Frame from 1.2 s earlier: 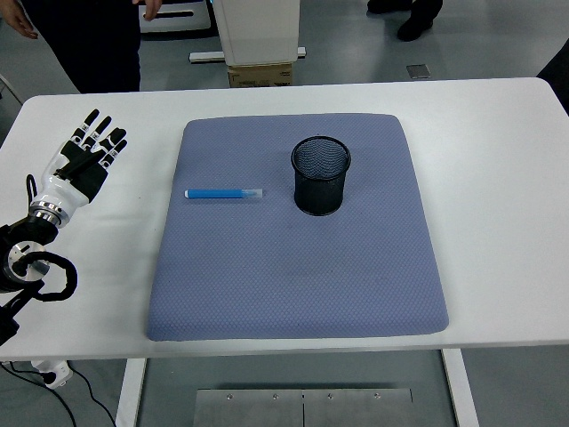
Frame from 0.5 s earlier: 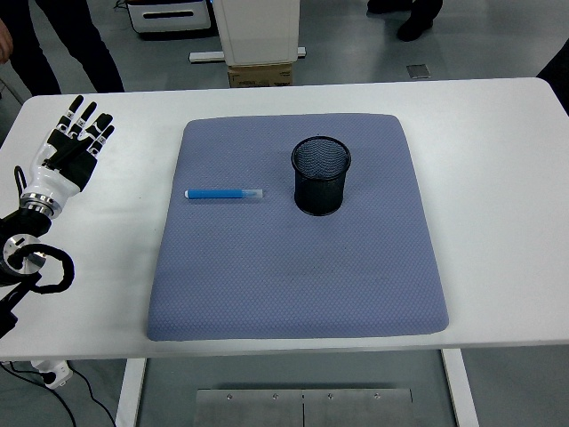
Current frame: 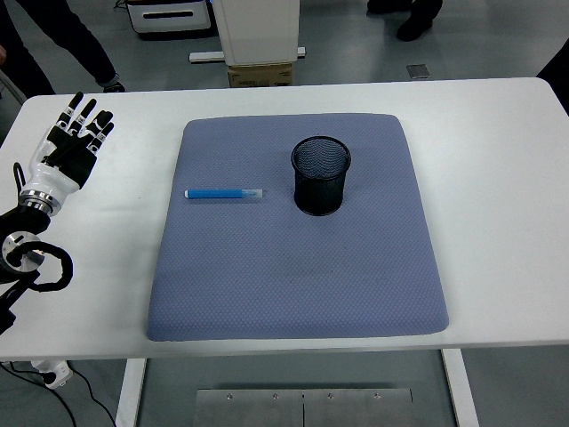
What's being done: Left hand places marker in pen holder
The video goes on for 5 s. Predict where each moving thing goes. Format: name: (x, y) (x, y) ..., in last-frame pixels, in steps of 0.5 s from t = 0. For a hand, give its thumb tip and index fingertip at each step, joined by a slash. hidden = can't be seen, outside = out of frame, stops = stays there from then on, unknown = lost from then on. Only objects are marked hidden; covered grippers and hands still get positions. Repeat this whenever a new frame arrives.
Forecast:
black and white robot hand: (110, 113)/(81, 93) (136, 132)/(109, 92) (175, 162)/(168, 99) (183, 185)/(202, 116) (192, 205)/(224, 140) (207, 212)/(244, 152) (219, 212)/(249, 174) (227, 205)/(246, 191) (230, 203)/(246, 194) stops

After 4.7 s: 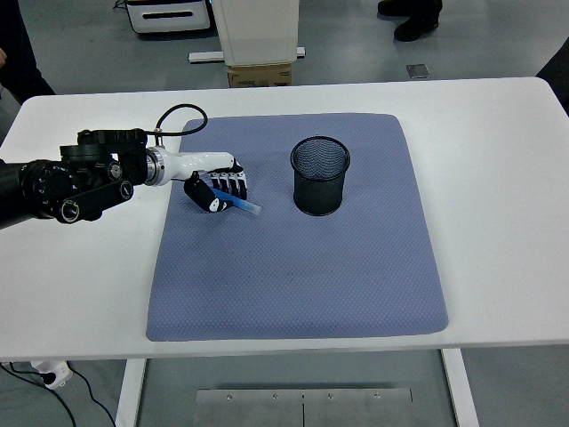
blue marker: (226, 197) (228, 194) (234, 166) (250, 132) (282, 106) (332, 107) (346, 124) (321, 164) (324, 173) stops
black and white robot hand: (232, 204)/(245, 198) (233, 201)/(245, 195) (241, 173)/(252, 169) (258, 138)/(268, 132) (288, 110)/(298, 101) (337, 110)/(346, 101) (349, 126)/(357, 116) (349, 140)/(364, 126) (346, 110)/(353, 90) (255, 93)/(234, 47) (172, 89)/(131, 44)

